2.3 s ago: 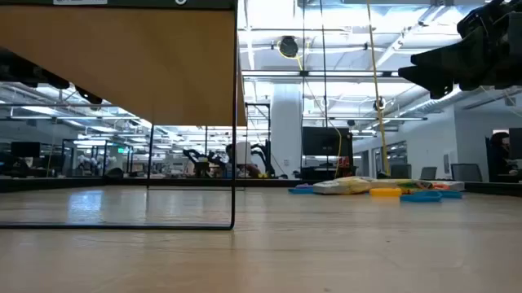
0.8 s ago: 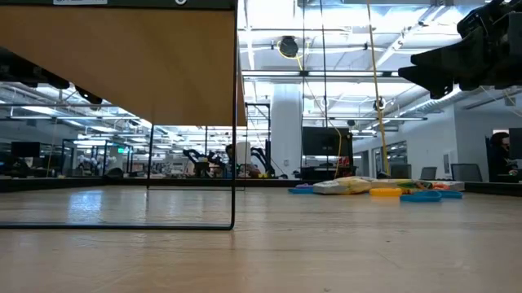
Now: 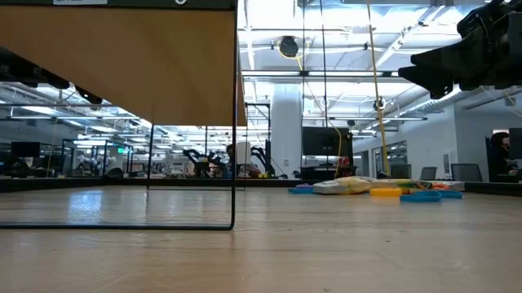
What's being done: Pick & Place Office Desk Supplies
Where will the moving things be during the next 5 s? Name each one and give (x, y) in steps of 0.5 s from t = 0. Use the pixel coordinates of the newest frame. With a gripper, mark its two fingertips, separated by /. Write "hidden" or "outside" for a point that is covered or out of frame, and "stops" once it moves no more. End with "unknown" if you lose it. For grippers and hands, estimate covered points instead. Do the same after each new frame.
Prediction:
robot's right gripper: (413, 83)/(400, 92) (412, 82)/(400, 92) (406, 60)/(398, 81) (398, 72)/(397, 91) (401, 101)/(414, 107) (431, 154)/(447, 150) (426, 173)/(449, 168) (444, 197)/(469, 193) (440, 185)/(458, 183) (448, 187)/(463, 185) (447, 190)/(461, 189)

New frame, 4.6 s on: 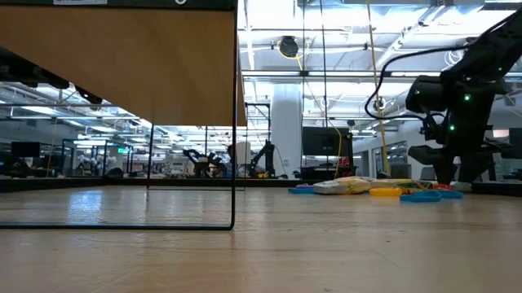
yellow and white supply packet: (442, 186) (429, 177) (417, 169) (397, 155) (409, 174) (419, 183) (412, 174) (378, 124) (371, 62) (368, 42) (357, 35)
robot's left gripper: (133, 61)/(118, 43) (133, 61)/(118, 43) (133, 61)/(118, 43) (133, 61)/(118, 43) (133, 61)/(118, 43) (133, 60)/(118, 42) (133, 61)/(118, 43) (133, 61)/(118, 43) (133, 61)/(118, 43) (132, 7)/outside outside
robot's right gripper: (451, 189)/(467, 187) (444, 188)/(457, 187) (415, 167)/(423, 170) (390, 150)/(395, 155) (408, 175)/(418, 179) (425, 188)/(441, 191) (417, 180)/(425, 181) (372, 126)/(375, 131) (371, 53)/(366, 61) (369, 41)/(363, 49) (359, 35)/(355, 42)

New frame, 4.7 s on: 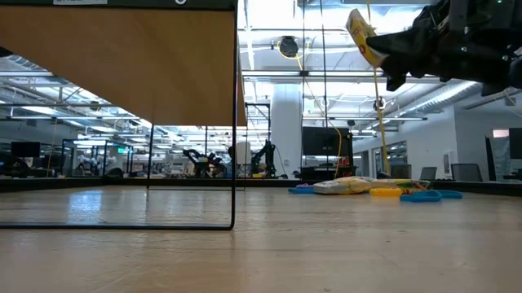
yellow and white supply packet: (366, 38) (351, 32) (336, 26) (321, 20) (320, 20) (318, 20) (307, 21) (274, 24) hidden hidden hidden
robot's left gripper: (135, 11)/outside outside (287, 0)/outside (307, 1)/outside (306, 16)/outside (315, 6)/outside (304, 11)/(308, 4) (252, 12)/(256, 7) (217, 39)/(221, 34) (213, 44)/(216, 39) (206, 52)/(213, 44)
robot's right gripper: (365, 42)/(361, 49) (343, 34)/(340, 40) (322, 40)/(324, 38) (324, 35)/(326, 31) (325, 33)/(328, 29) (325, 33)/(328, 30) (330, 37)/(337, 35) (336, 50)/(346, 44) stops

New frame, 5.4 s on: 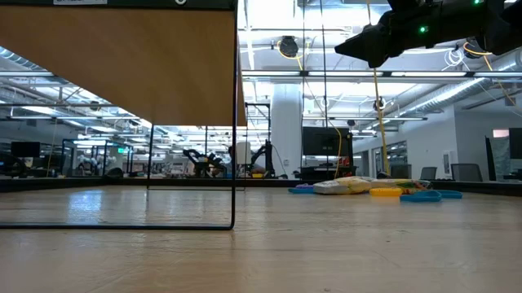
yellow and green supply packet: (397, 185) (397, 185) (397, 185) (397, 185) (397, 185) (396, 185) (392, 183) (370, 153) (345, 119) (344, 111) (372, 164)
orange-handled scissors: (407, 190) (407, 190) (407, 190) (407, 190) (407, 190) hidden hidden hidden (351, 133) (353, 128) (387, 177)
robot's left gripper: (202, 49)/(215, 32) (190, 16)/outside (197, 32)/(208, 14) (200, 38)/(212, 21) stops
robot's right gripper: (337, 50)/(346, 44) (328, 83)/(334, 83) (372, 152)/(378, 148) (390, 176)/(397, 173) (407, 185)/(413, 180) (413, 196)/(419, 192) (401, 190)/(405, 188) (368, 163)/(372, 162) (344, 127)/(349, 129) (337, 104)/(342, 107) (380, 175)/(384, 176)

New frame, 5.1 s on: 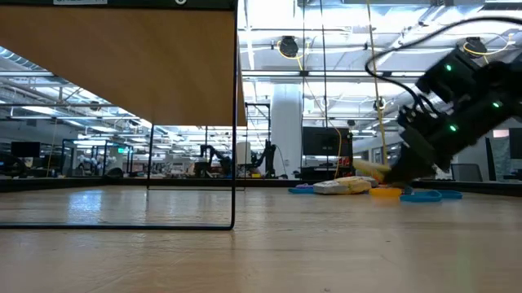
yellow and green supply packet: (376, 171) (376, 170) (377, 180) (371, 182) (368, 183) (366, 184) (365, 185) (364, 185) (364, 185) (362, 180) (351, 147)
robot's right gripper: (386, 181)/(391, 183) (384, 178)/(388, 181) (397, 189)/(393, 189) (392, 187)/(390, 181) (396, 184)/(389, 184) (389, 175)/(383, 176) (388, 173)/(383, 175) (389, 178)/(384, 179) (391, 184)/(386, 184) (389, 182)/(386, 182) (366, 142)/(364, 142)

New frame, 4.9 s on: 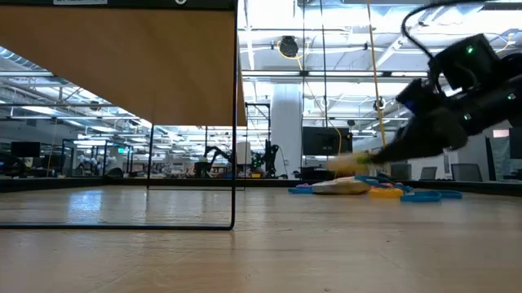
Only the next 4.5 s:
yellow and green supply packet: (354, 163) (337, 84) (316, 35) (310, 23) (310, 24) (310, 26) (305, 24) (281, 15) (245, 30) hidden
robot's left gripper: (201, 38)/(212, 20) (217, 28)/(226, 5) (269, 19)/outside (284, 23)/outside (294, 31)/(304, 2) (298, 21)/(303, 2) (294, 15)/(297, 5) outside (224, 24)/(227, 16) (196, 52)/(199, 45)
robot's right gripper: (375, 161)/(373, 161) (352, 87)/(351, 88) (333, 41)/(334, 39) (326, 31)/(329, 26) (326, 32)/(329, 27) (326, 33)/(328, 28) (326, 32)/(328, 33) (335, 53)/(335, 57) (342, 66)/(343, 69) (342, 69)/(343, 71)

